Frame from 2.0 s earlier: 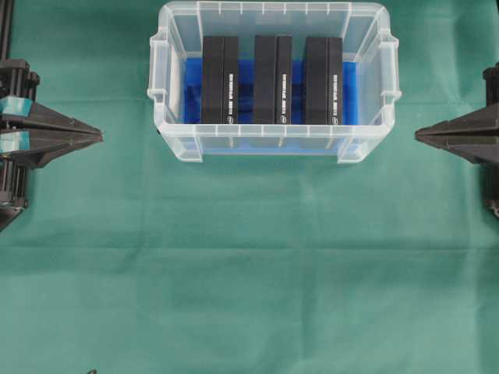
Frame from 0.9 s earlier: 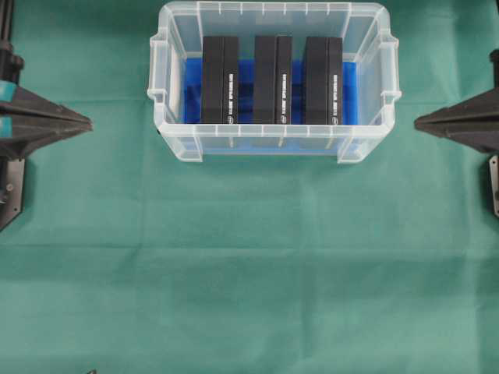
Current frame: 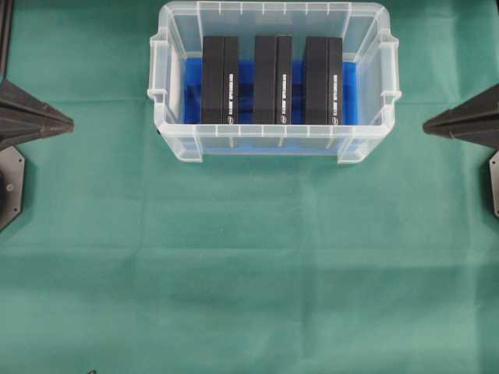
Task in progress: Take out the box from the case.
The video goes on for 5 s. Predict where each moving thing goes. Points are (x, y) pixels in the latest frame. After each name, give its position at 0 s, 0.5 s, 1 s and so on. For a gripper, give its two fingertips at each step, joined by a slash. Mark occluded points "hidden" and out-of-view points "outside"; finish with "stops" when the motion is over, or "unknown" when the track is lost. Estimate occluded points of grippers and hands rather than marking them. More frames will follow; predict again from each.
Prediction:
robot's left gripper: (65, 120)/(64, 121) (26, 136)/(27, 137) (6, 144)/(6, 145) (8, 143)/(9, 143) (10, 142)/(11, 143) (10, 127)/(11, 127) (0, 78)/(1, 78) (2, 68)/(3, 68) outside/(34, 66) stops
robot's right gripper: (426, 132)/(426, 129) (462, 144)/(463, 141) (478, 144)/(479, 141) (475, 133)/(477, 132) (480, 132)/(483, 132) (479, 122)/(482, 122) (486, 60)/(488, 60) (482, 51)/(485, 51) (456, 48)/outside (451, 45)/outside (453, 46)/outside

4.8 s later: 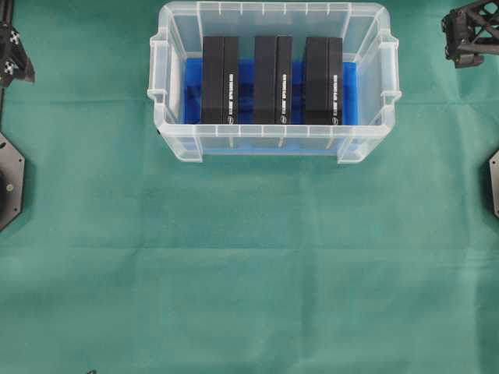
robot's right gripper: (453, 46)/outside (452, 47)/outside (378, 42)/(440, 43) (270, 43)/(330, 42) (246, 45)/(306, 45) (247, 46)/(307, 46) (247, 46)/(307, 46) (244, 58)/(302, 57) (243, 73)/(299, 72) (244, 70)/(298, 69) (249, 75)/(301, 76)

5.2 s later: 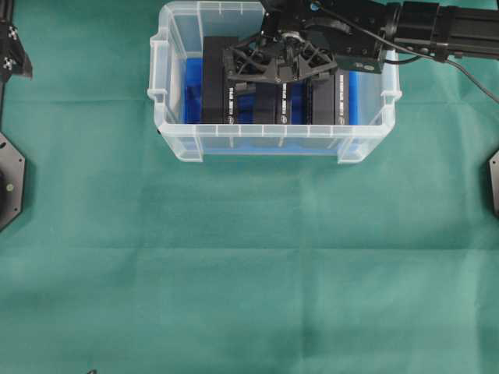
black rectangular box: (273, 86) (275, 86) (277, 84) (271, 73) (278, 51) (284, 38) (284, 37) (284, 37) (283, 40) (279, 72) (278, 147)
robot's left gripper: outside/(31, 63) outside/(31, 61) outside/(30, 59) outside/(30, 59) outside/(30, 60) outside/(30, 61) outside/(29, 60) outside/(27, 62) outside/(27, 63) outside/(23, 66) outside/(13, 71)
robot's right gripper: (249, 79)/(300, 79) (253, 85)/(291, 85) (253, 80)/(291, 80) (246, 61)/(287, 60) (253, 33)/(298, 31) (256, 11)/(305, 11) (257, 11)/(305, 11) (257, 11)/(305, 10) (257, 9)/(306, 9) (252, 39)/(302, 38) (246, 117)/(297, 115)

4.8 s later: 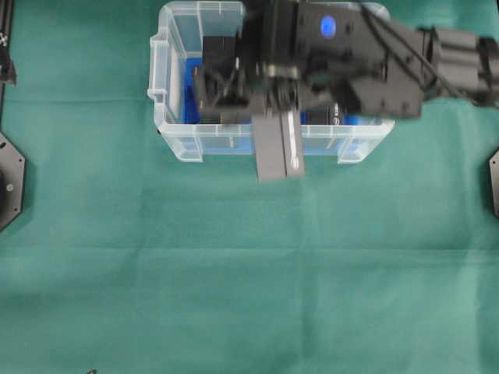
black rectangular box: (275, 120) (283, 196) (288, 234) (284, 240) (281, 244) (280, 245) (279, 239) (278, 232) stops
robot's right gripper: (246, 88)/(296, 87) (256, 186)/(308, 185) (262, 215)/(315, 214) (256, 213)/(305, 212) (257, 228)/(300, 229) (260, 232)/(301, 232) (258, 232)/(305, 233) (250, 230)/(306, 231) (262, 222)/(321, 223) (261, 203)/(326, 206) (257, 203)/(321, 205)

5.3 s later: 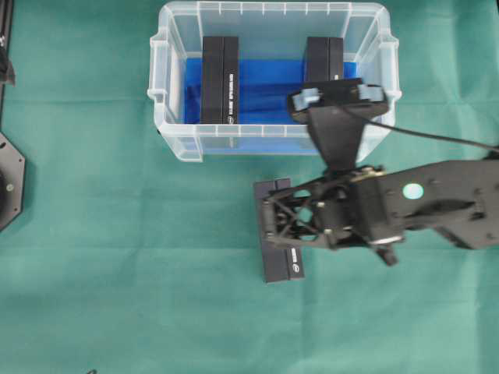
robot's left gripper: outside/(14, 70) outside/(14, 70) outside/(11, 71) outside/(11, 70) outside/(12, 70) outside/(16, 68) outside/(17, 68) outside/(22, 68) (7, 58)/(63, 61) (76, 46)/(135, 49) (158, 33)/(218, 38)
robot's right gripper: (288, 207)/(353, 209) (369, 210)/(436, 213) (425, 204)/(491, 208) (432, 179)/(497, 183) (440, 115)/outside (444, 65)/outside stops

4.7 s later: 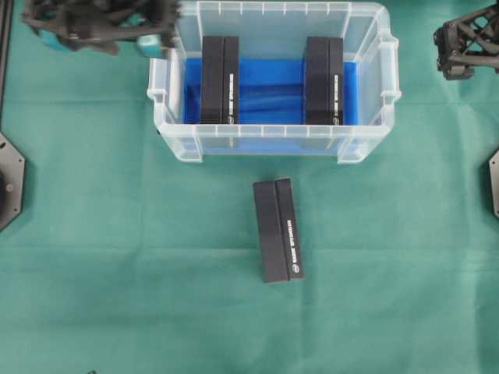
robot's left gripper: (111, 42)/(171, 47) (183, 35)/(244, 42) (185, 37)/(246, 44) (186, 36)/(247, 44) (186, 34)/(247, 42) (188, 35)/(249, 43) (191, 51)/(248, 58) (196, 71)/(249, 77) (197, 78)/(248, 84) (197, 84)/(247, 89) (199, 86)/(245, 91)
robot's right gripper: (446, 62)/outside (445, 62)/outside (443, 60)/outside (442, 61)/outside (442, 61)/outside (442, 61)/outside (441, 62)/outside (441, 65)/outside (439, 68)/outside (434, 69)/(493, 71) (433, 69)/(492, 71)

